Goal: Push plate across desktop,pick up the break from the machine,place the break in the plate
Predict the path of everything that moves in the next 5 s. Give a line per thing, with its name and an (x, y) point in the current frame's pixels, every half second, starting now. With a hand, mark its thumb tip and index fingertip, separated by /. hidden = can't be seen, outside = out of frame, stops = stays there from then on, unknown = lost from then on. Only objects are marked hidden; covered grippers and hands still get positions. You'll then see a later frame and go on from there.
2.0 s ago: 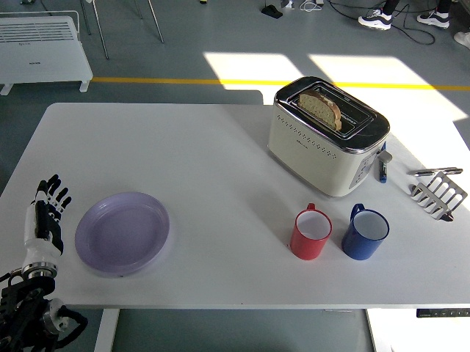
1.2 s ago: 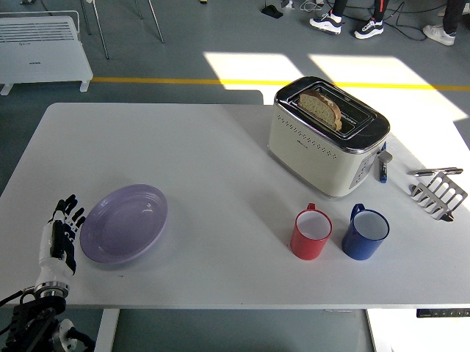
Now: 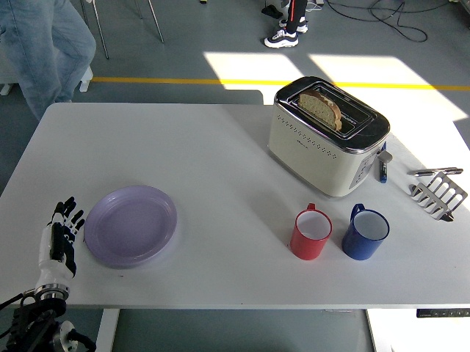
purple plate: (130, 225) (137, 225) (154, 224) (163, 226) (180, 230) (198, 236) (208, 238) (214, 239) (218, 242) stops
left robot hand: (60, 203)/(73, 197) (73, 202)/(87, 197) (89, 191)/(102, 186) (98, 192)/(113, 187) (112, 192)/(129, 187) (129, 191)/(148, 187) (148, 191)/(167, 189) (153, 193)/(173, 190) (164, 188)/(184, 187) (167, 182)/(187, 180) (99, 161)/(119, 155)

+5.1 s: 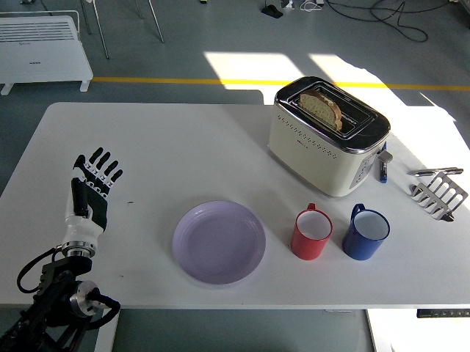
slice of bread: (319, 120) (319, 120) (319, 120) (319, 120) (319, 120) (319, 120) (319, 120) (320, 119) (325, 110) (331, 75) (288, 84)
left robot hand: (81, 156)/(101, 149) (41, 163)/(62, 154) (42, 167)/(62, 159) (43, 168)/(64, 161) (40, 166)/(62, 158) (38, 166)/(59, 158) (39, 164)/(61, 156) (41, 163)/(62, 155) (41, 165)/(62, 157) (40, 165)/(61, 157) (37, 164)/(59, 156)
right robot hand: outside outside (338, 76)/(354, 40) (298, 98)/(307, 58) (294, 117)/(299, 86) (300, 117)/(306, 86) (303, 116)/(308, 89) (312, 107)/(317, 89) (320, 92)/(324, 77) (331, 50)/(332, 35) (288, 57)/(284, 42)

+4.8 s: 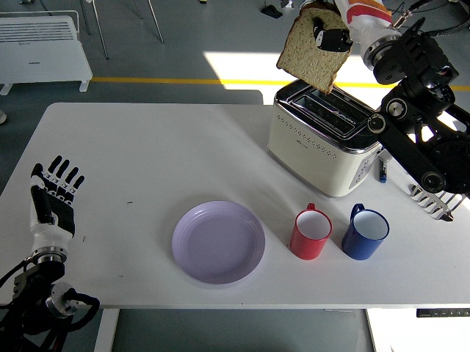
slice of bread: (315, 48) (248, 138) (225, 199) (221, 220) (217, 235) (221, 240) stops
left robot hand: (38, 164)/(60, 156) (36, 164)/(57, 155) (30, 166)/(52, 157) (31, 167)/(52, 159) (31, 169)/(52, 161) (31, 171)/(52, 163) (27, 168)/(48, 160) (25, 167)/(46, 159) (27, 171)/(47, 163) (25, 174)/(45, 166) (23, 170)/(44, 161)
right robot hand: (316, 21)/(311, 7) (246, 111)/(243, 95) (225, 173)/(222, 161) (225, 193)/(222, 181) (219, 208)/(217, 195) (222, 214)/(220, 201) (217, 210)/(210, 187) (214, 167)/(212, 130) (289, 41)/(292, 23) outside outside

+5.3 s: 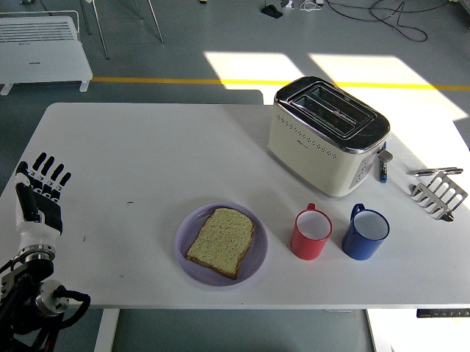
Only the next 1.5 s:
left robot hand: (23, 163)/(44, 153) (27, 147)/(52, 139) (37, 144)/(63, 139) (36, 148)/(62, 143)

